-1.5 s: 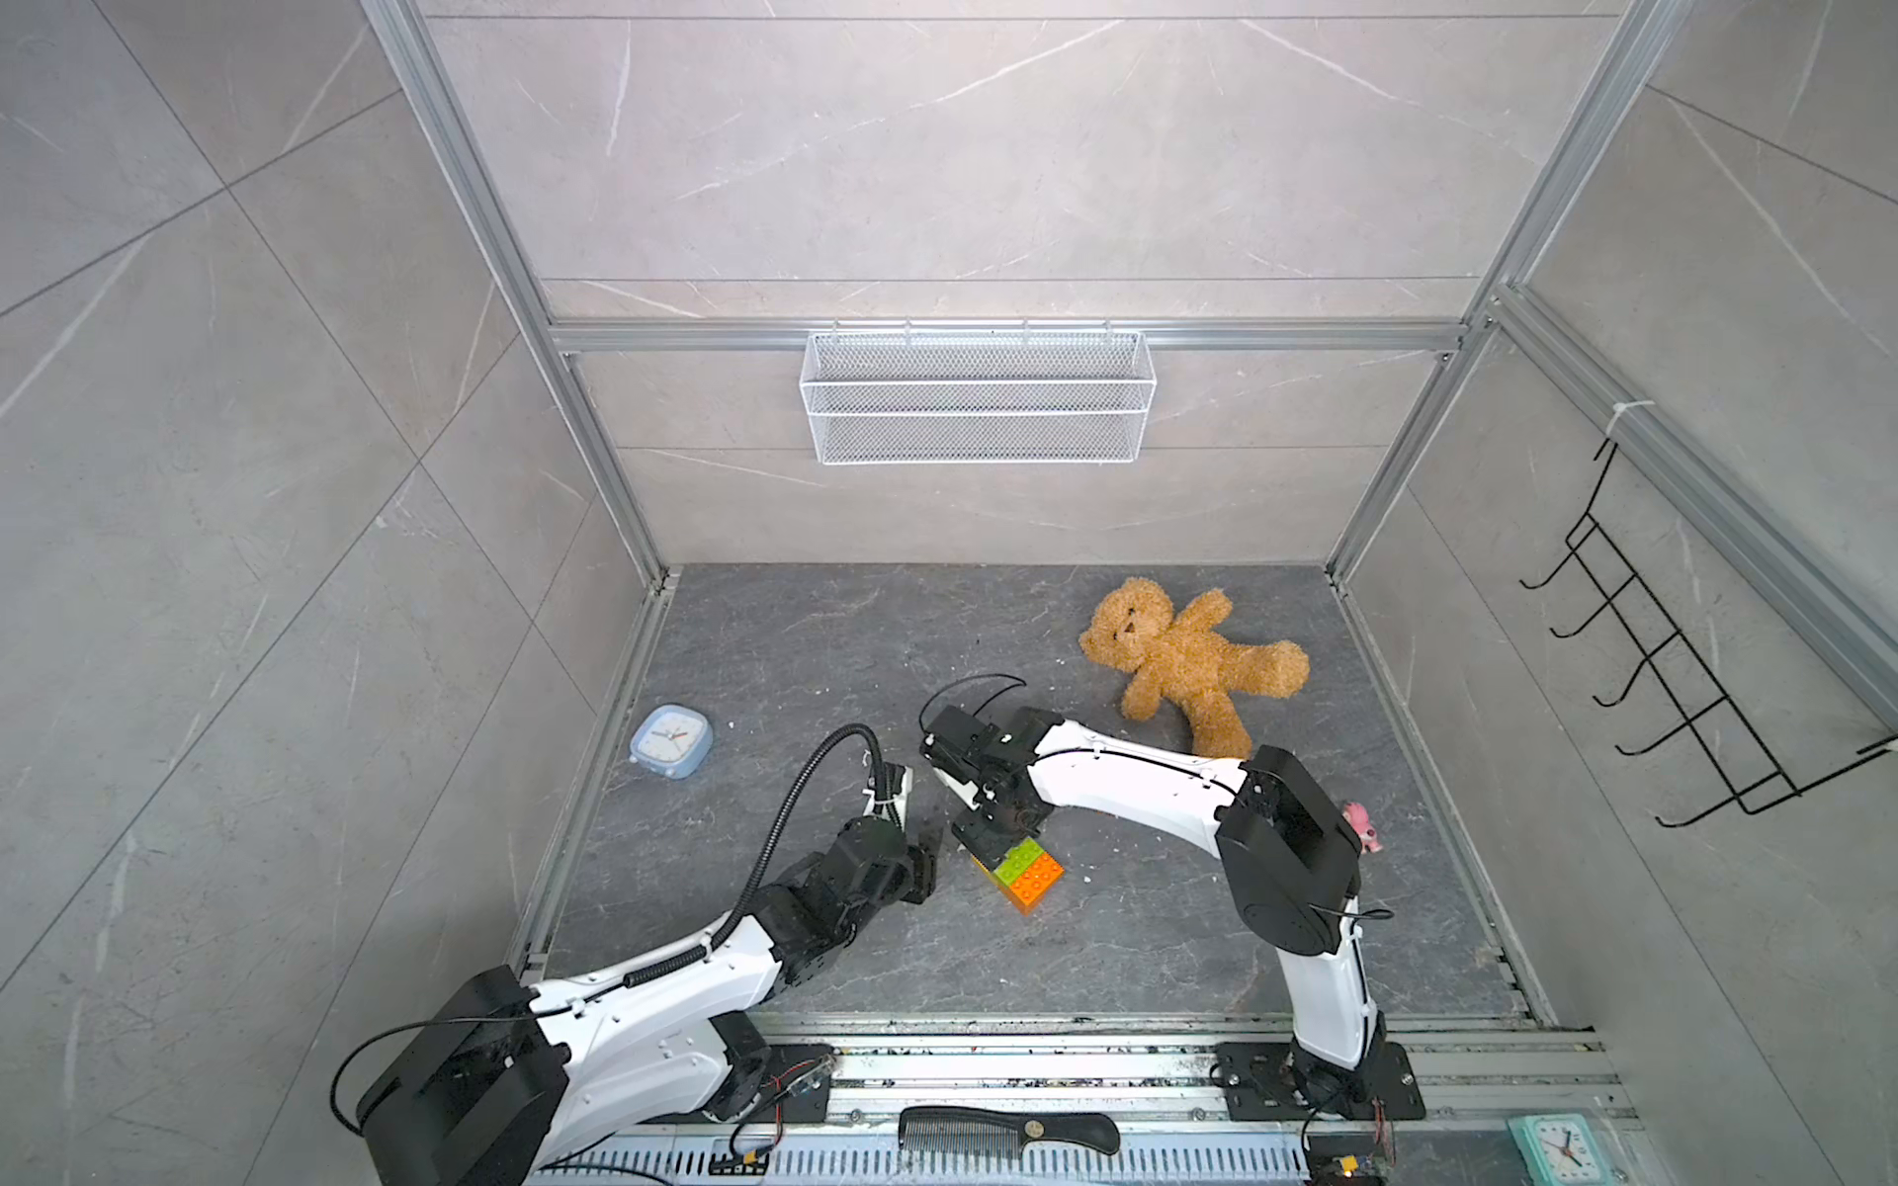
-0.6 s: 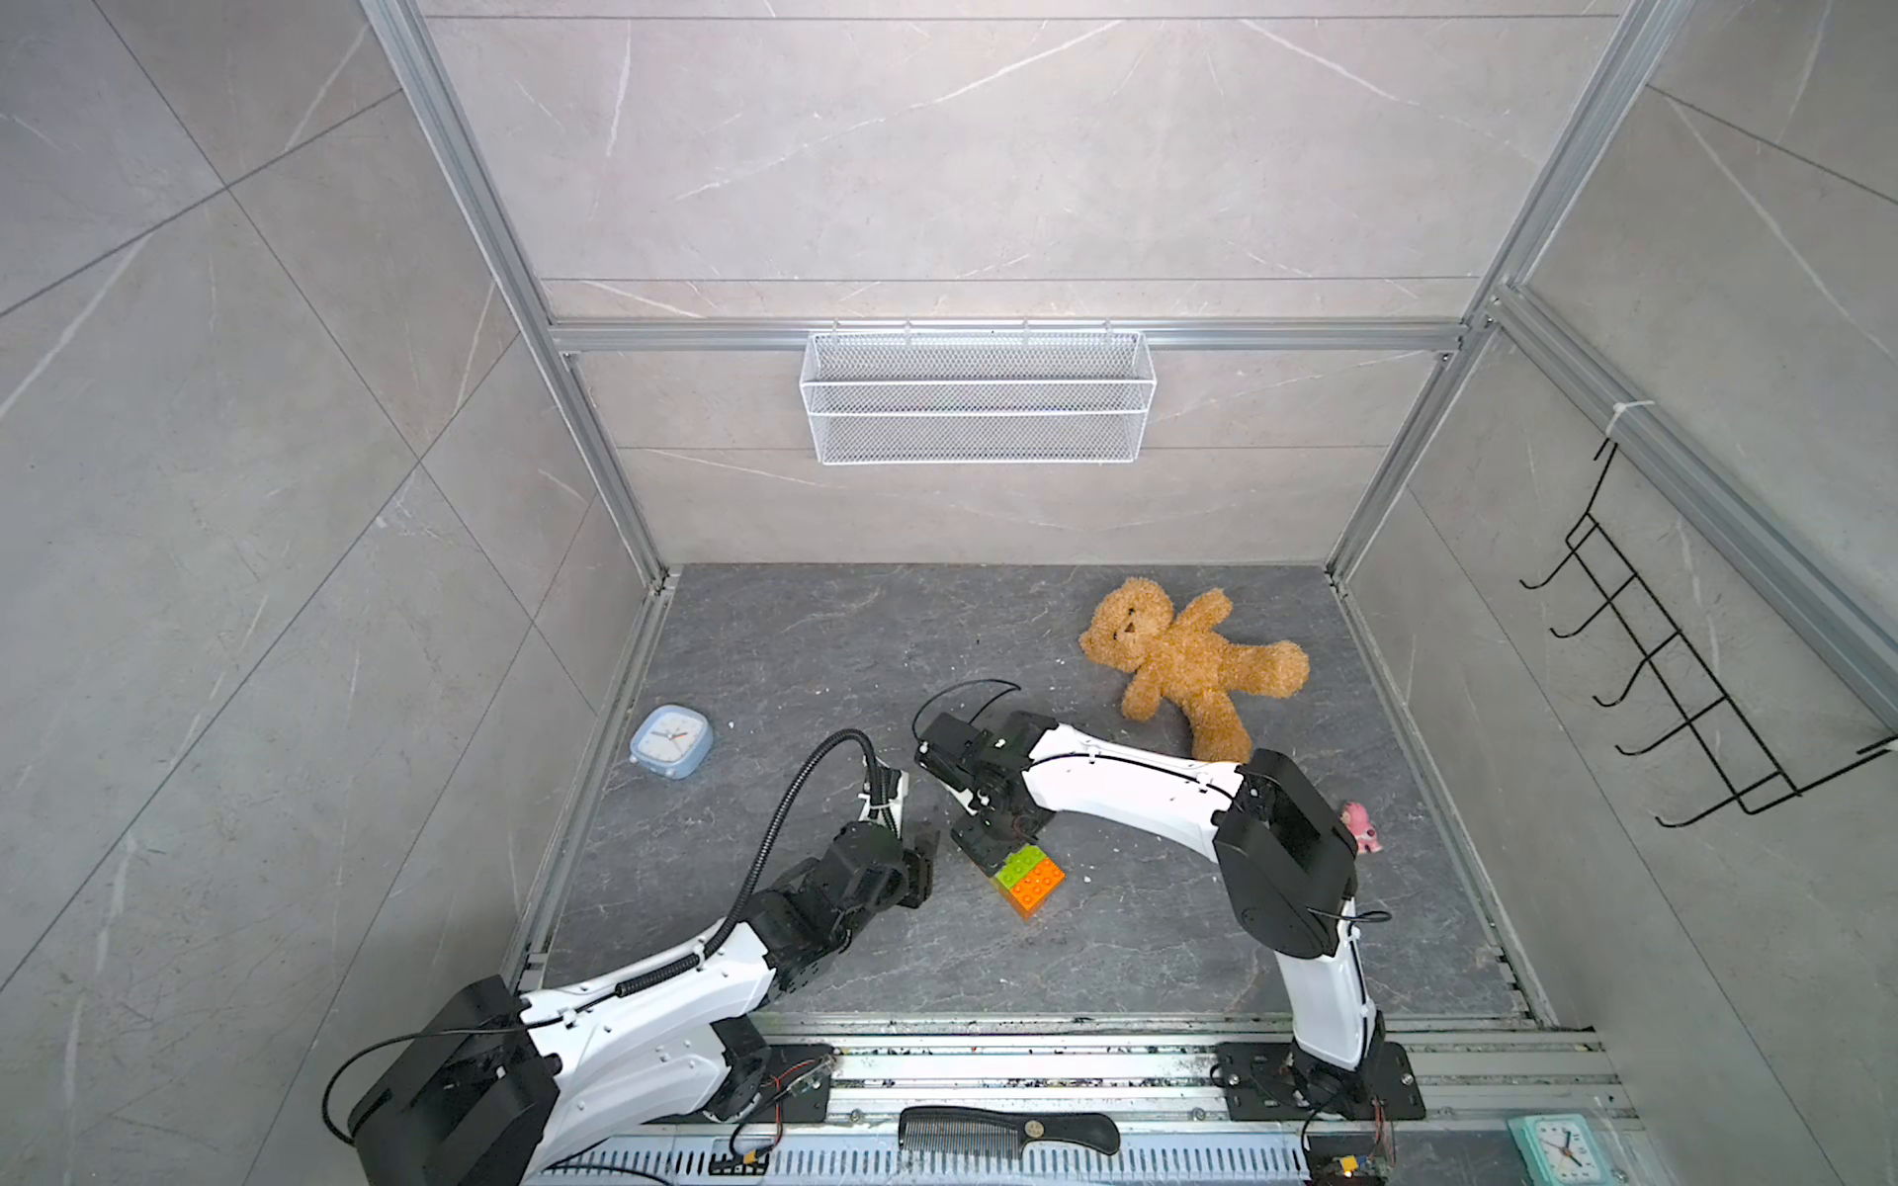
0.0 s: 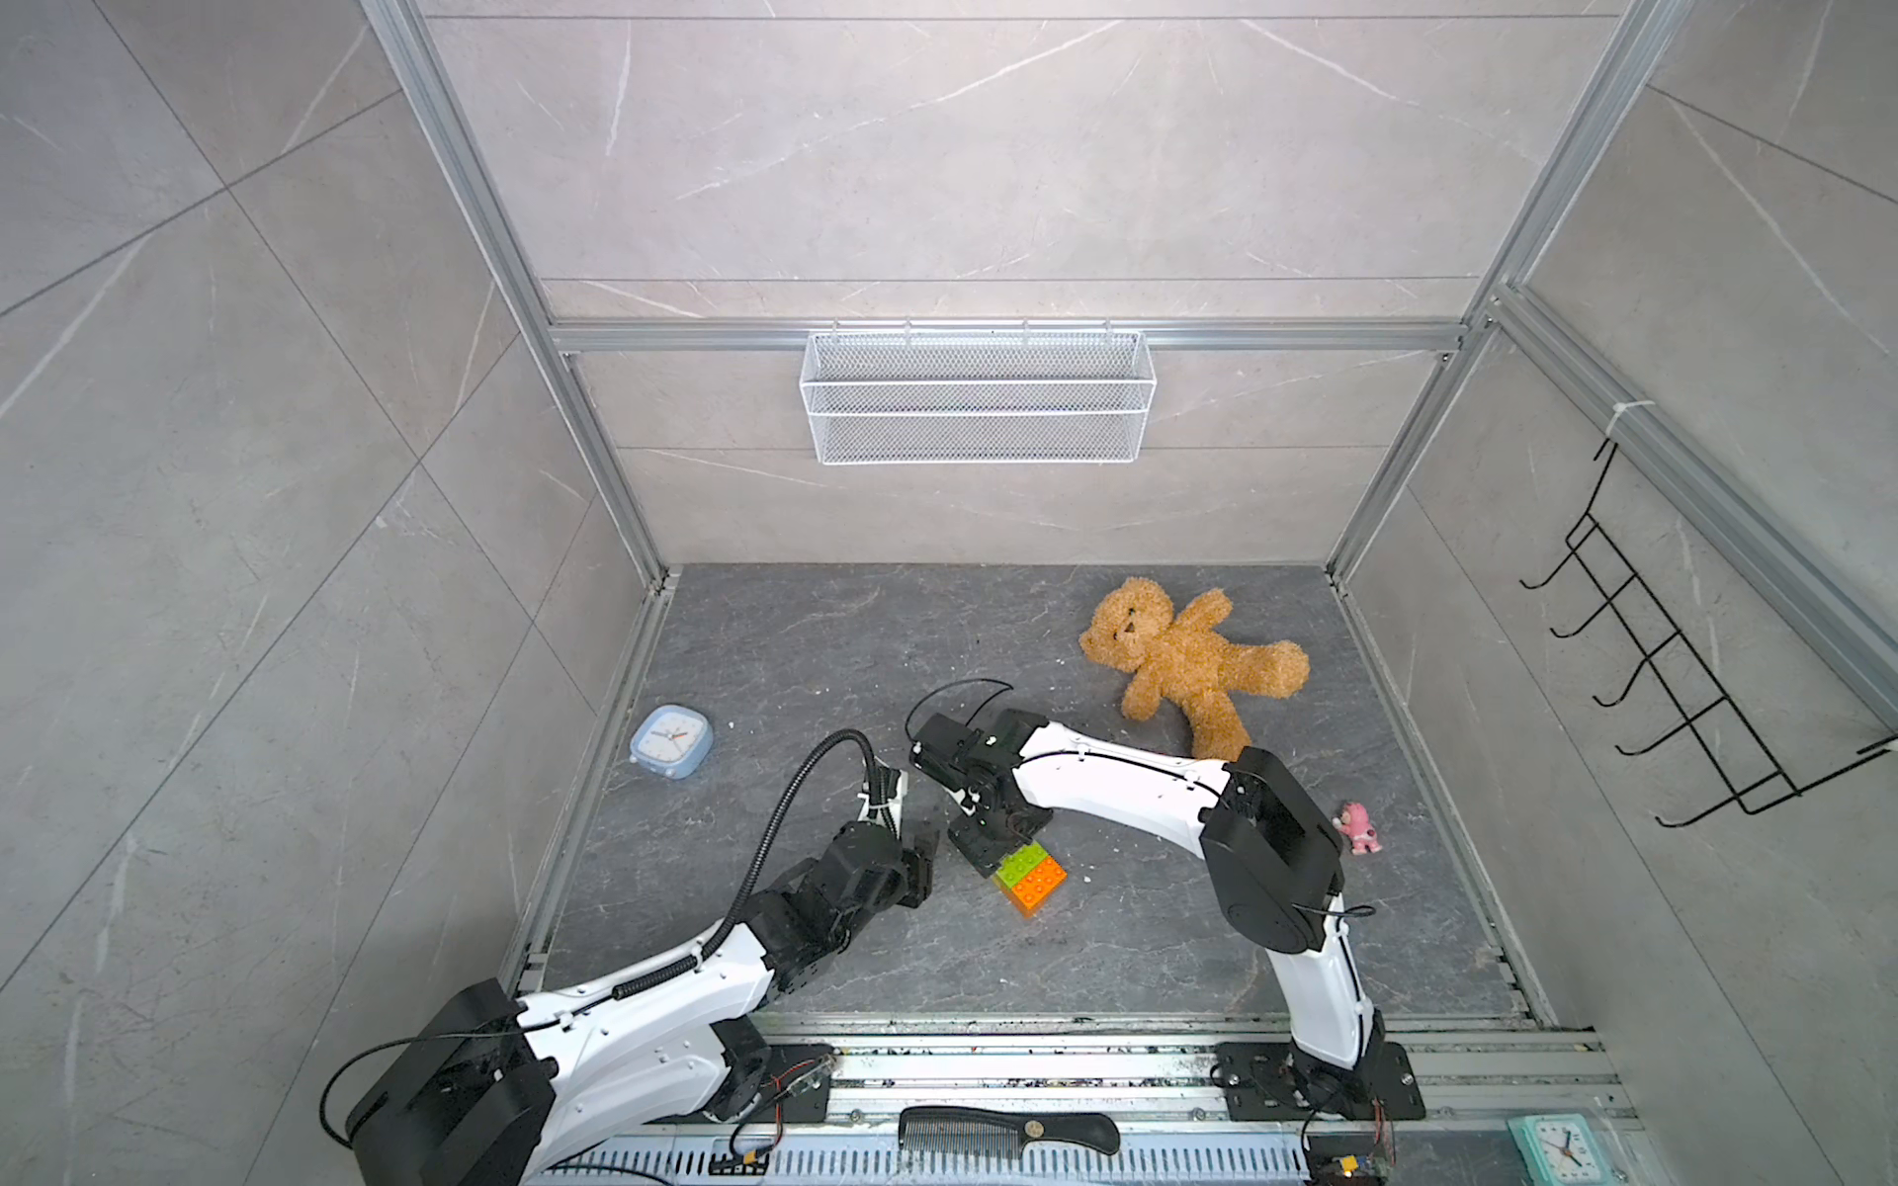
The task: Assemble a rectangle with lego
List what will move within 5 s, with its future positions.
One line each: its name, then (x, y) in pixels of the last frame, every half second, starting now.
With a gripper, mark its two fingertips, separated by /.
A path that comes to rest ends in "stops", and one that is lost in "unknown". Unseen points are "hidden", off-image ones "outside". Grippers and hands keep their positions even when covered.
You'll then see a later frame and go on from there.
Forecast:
green and orange lego block: (1020, 866) (1020, 866) (1020, 866) (1017, 864) (1011, 862) (1005, 860) (1001, 859) (990, 854) (976, 839) (958, 809) (955, 809)
robot's left gripper: (895, 825)/(938, 834) (894, 825)/(937, 835) (893, 826)/(936, 835) (893, 826)/(936, 835) (891, 826)/(935, 836) (852, 815)/(896, 807) (873, 810)/(912, 799) (921, 827)/(953, 819) (925, 824)/(955, 817) (899, 805)/(933, 793) (916, 789)/(945, 780)
robot's right gripper: (983, 861)/(1019, 828) (984, 862)/(1021, 830) (987, 862)/(1024, 832) (988, 865)/(1024, 834) (986, 863)/(1018, 827) (964, 873)/(994, 820) (962, 855)/(1004, 806) (1005, 879)/(1056, 891) (976, 858)/(1012, 871) (956, 829)/(995, 837) (962, 827)/(1000, 852)

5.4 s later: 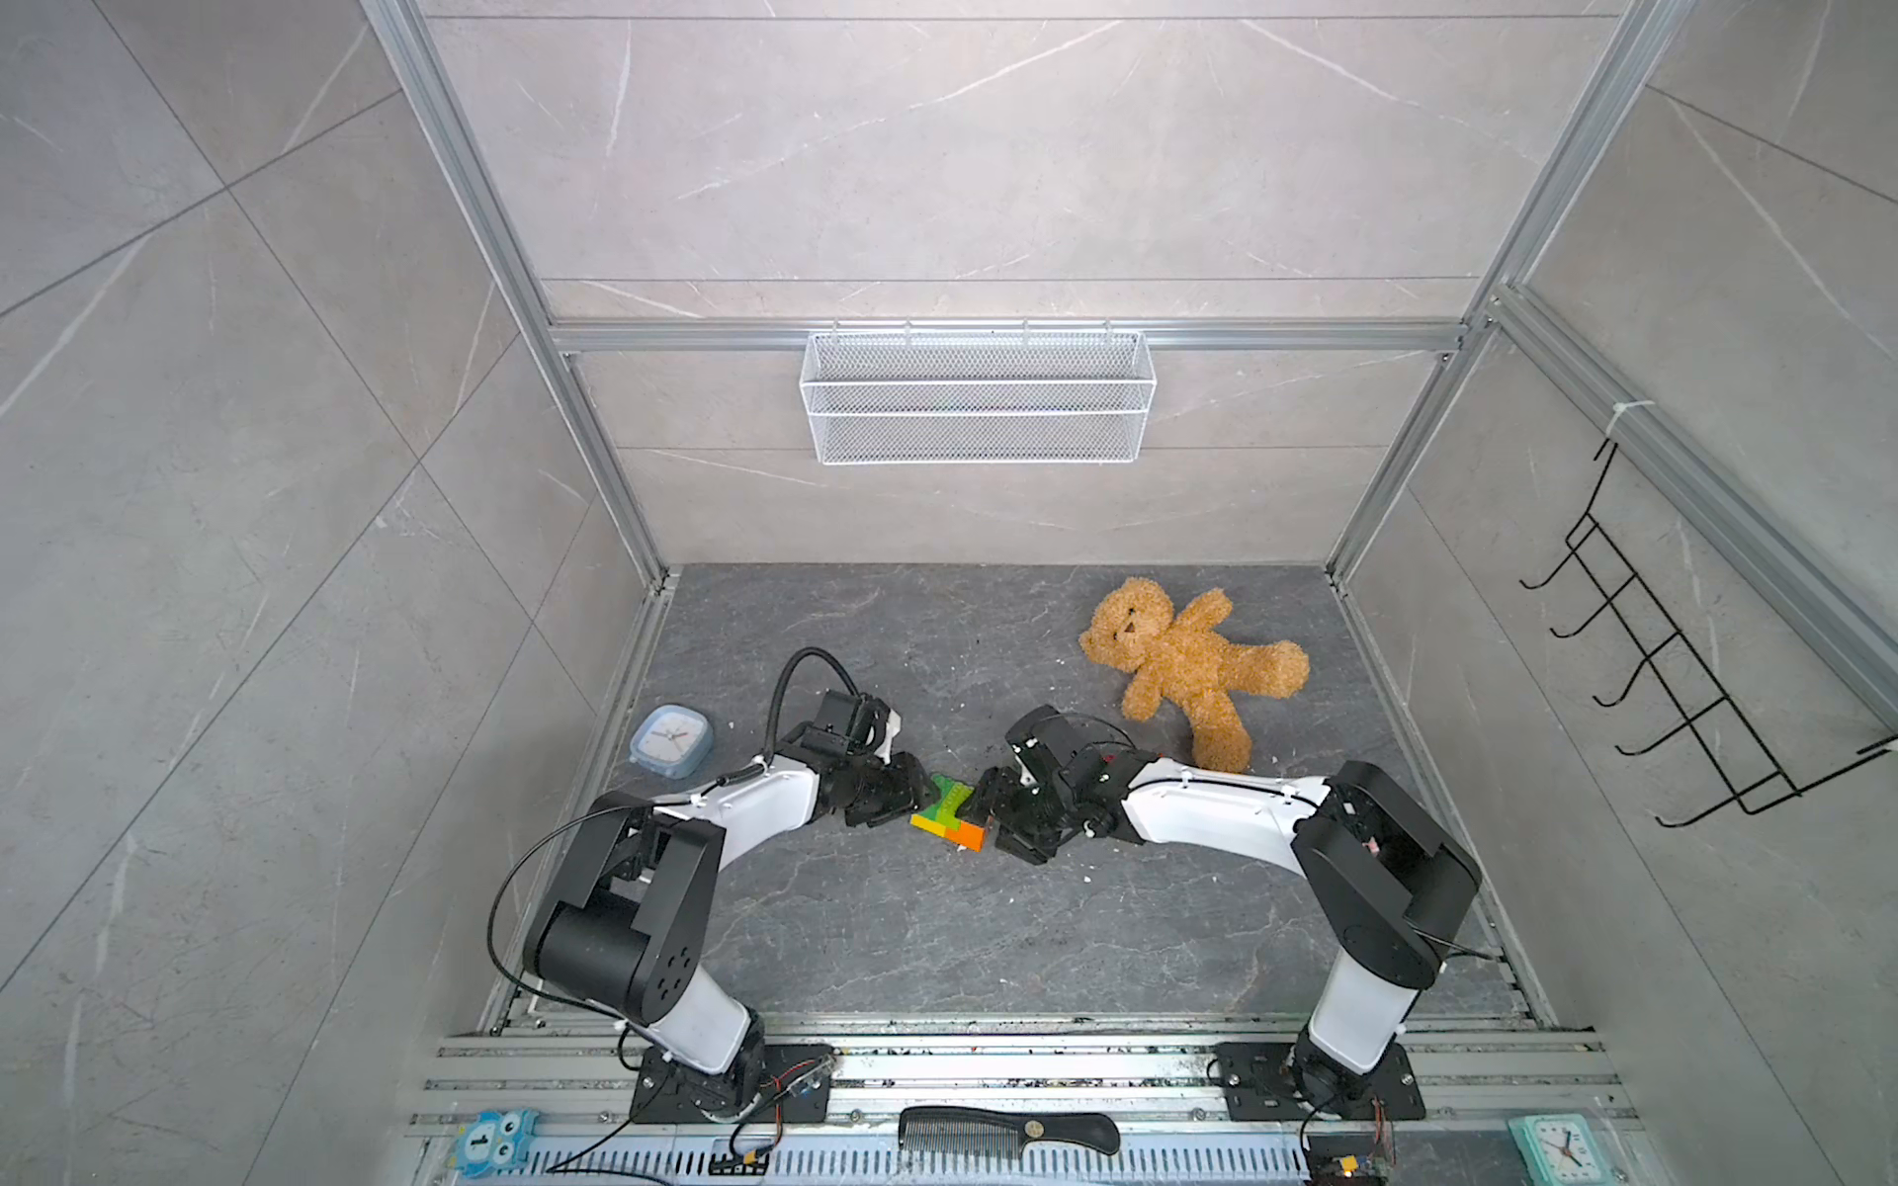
robot's left gripper: (920, 802)/(943, 795) (919, 821)/(941, 811) (922, 816)/(942, 805) (933, 811)/(953, 800) (936, 809)/(956, 799) (947, 800)/(967, 790) (945, 802)/(970, 790) (928, 796)/(968, 782) (852, 762)/(903, 768) (735, 757)/(794, 750) (713, 764)/(770, 754)
robot's right gripper: (958, 815)/(995, 842) (962, 835)/(990, 853) (964, 826)/(989, 833) (979, 816)/(1002, 820) (980, 814)/(1005, 818) (990, 804)/(1014, 808) (988, 799)/(1018, 805) (996, 795)/(1038, 799) (1122, 733)/(1189, 730) (1235, 716)/(1319, 732) (1234, 720)/(1314, 736)

